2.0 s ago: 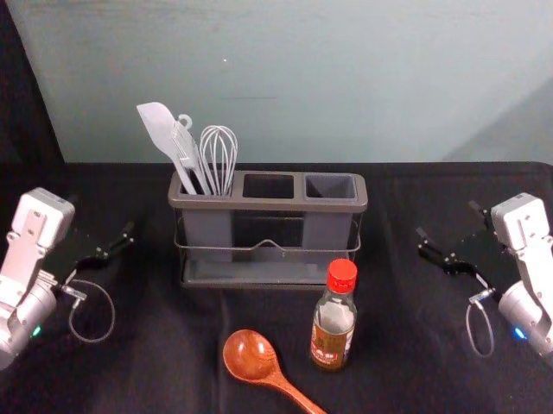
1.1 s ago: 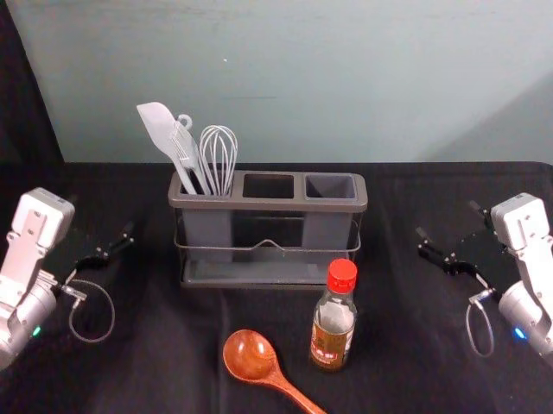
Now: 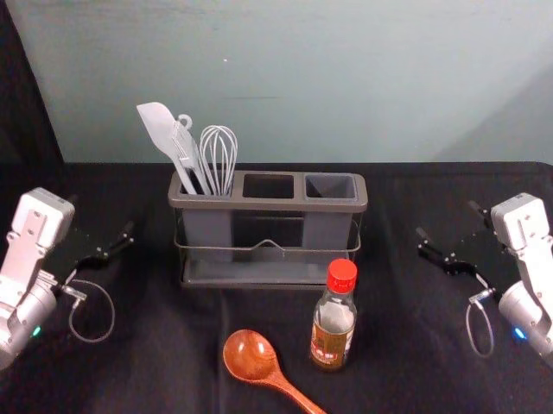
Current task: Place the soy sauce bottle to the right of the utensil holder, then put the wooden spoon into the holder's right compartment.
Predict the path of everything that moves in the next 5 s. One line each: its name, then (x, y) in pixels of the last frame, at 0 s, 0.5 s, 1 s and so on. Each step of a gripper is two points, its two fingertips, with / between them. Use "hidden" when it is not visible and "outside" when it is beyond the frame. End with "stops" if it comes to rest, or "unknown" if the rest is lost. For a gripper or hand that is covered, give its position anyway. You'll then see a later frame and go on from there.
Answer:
robot's right gripper: (420, 232)/(469, 205) (425, 222)/(478, 193) (449, 253)/(504, 219) (421, 308)/(462, 261) (375, 328)/(408, 277) (347, 325)/(378, 272) (325, 305)/(354, 254) (314, 297)/(344, 247) (315, 297)/(344, 247) (318, 288)/(339, 253) (324, 281)/(336, 261)

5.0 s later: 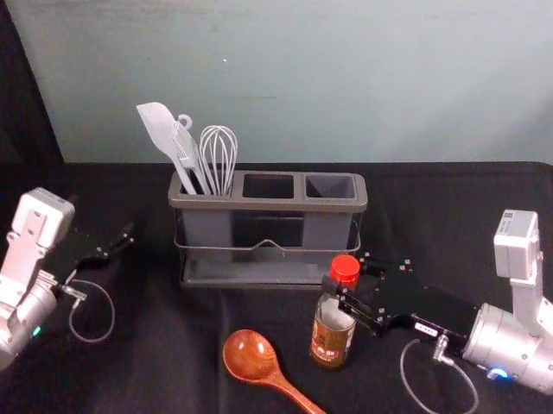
soy sauce bottle with red cap: (335, 315) (349, 311) (413, 307) (442, 265) (419, 241) (405, 230) (394, 228) (390, 223) (388, 229) stops
robot's right gripper: (324, 281)/(336, 261) (338, 279)/(351, 258) (406, 273)/(421, 253) (439, 229)/(456, 213) (415, 204)/(431, 190) (399, 193)/(415, 180) (387, 190)/(402, 178) (382, 186)/(397, 174) (379, 188)/(401, 171) (372, 195)/(410, 165) (387, 179)/(430, 146)

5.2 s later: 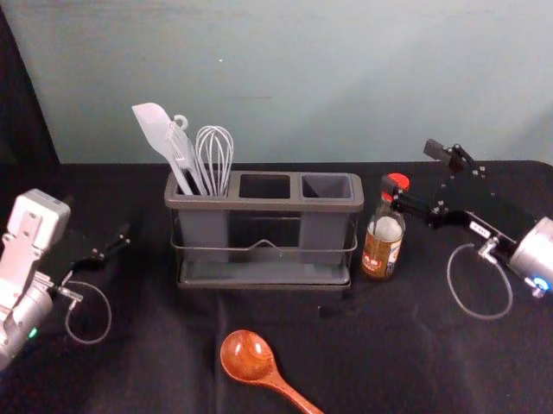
robot's right gripper: (387, 181)/(430, 146) (366, 223)/(405, 177) (310, 293)/(340, 235) (282, 345)/(309, 292) (260, 386)/(290, 333) (245, 394)/(273, 341) (240, 394)/(268, 341) (235, 391)/(263, 339) (237, 385)/(265, 333) (233, 387)/(260, 335) (227, 388)/(254, 335)

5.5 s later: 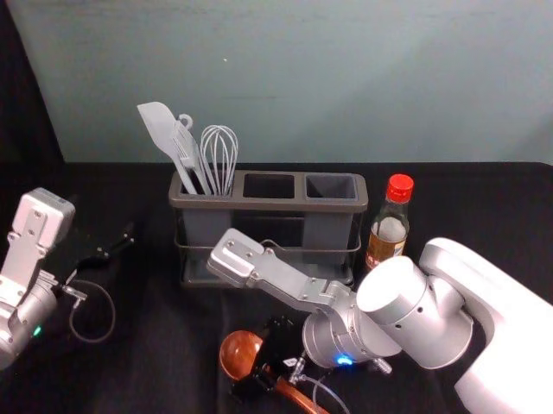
wooden spoon: (270, 373) (269, 374) (268, 374) (270, 352) (272, 315) (274, 274) (274, 226) (275, 179) (281, 129) (287, 95) (282, 97)
robot's right gripper: (228, 389)/(254, 336) (228, 389)/(254, 337) (229, 385)/(251, 341) (229, 361)/(253, 315) (215, 312)/(246, 262) (230, 261)/(266, 210) (236, 219)/(272, 165) (229, 169)/(265, 117) (239, 109)/(277, 61) (252, 73)/(291, 31) (243, 75)/(279, 35)

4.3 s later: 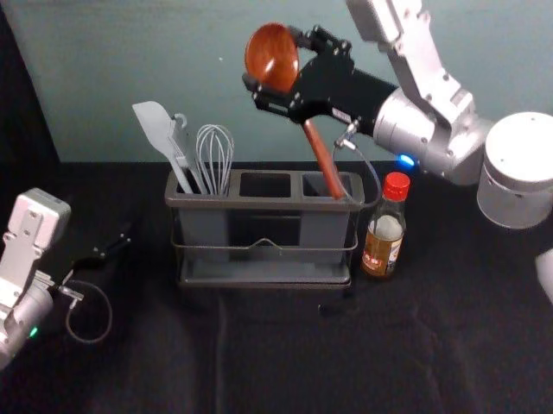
wooden spoon: (290, 97) (282, 93) (282, 103) (298, 118) (314, 133) (330, 148) (331, 169) (328, 186) (326, 186) (316, 179) (314, 179)
robot's right gripper: (252, 78)/(291, 34) (245, 73)/(282, 34) (245, 83)/(281, 45) (260, 101)/(296, 62) (279, 116)/(315, 75) (303, 128)/(340, 89) (308, 148)/(346, 113) (306, 169)/(342, 135) (306, 171)/(342, 137) (303, 174)/(346, 134) (306, 177)/(351, 137)

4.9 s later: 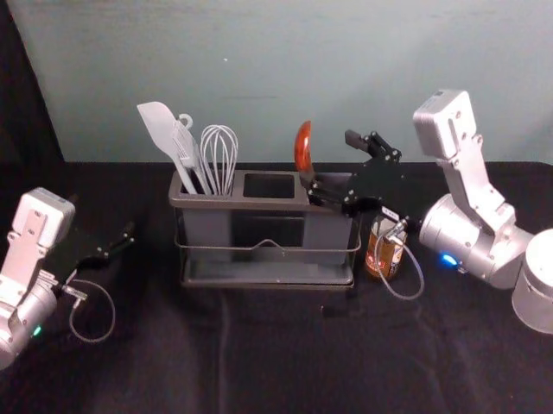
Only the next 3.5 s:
robot's right gripper: (302, 177)/(346, 136) (343, 200)/(394, 162) (389, 246)/(444, 216) (397, 275)/(453, 252) stops

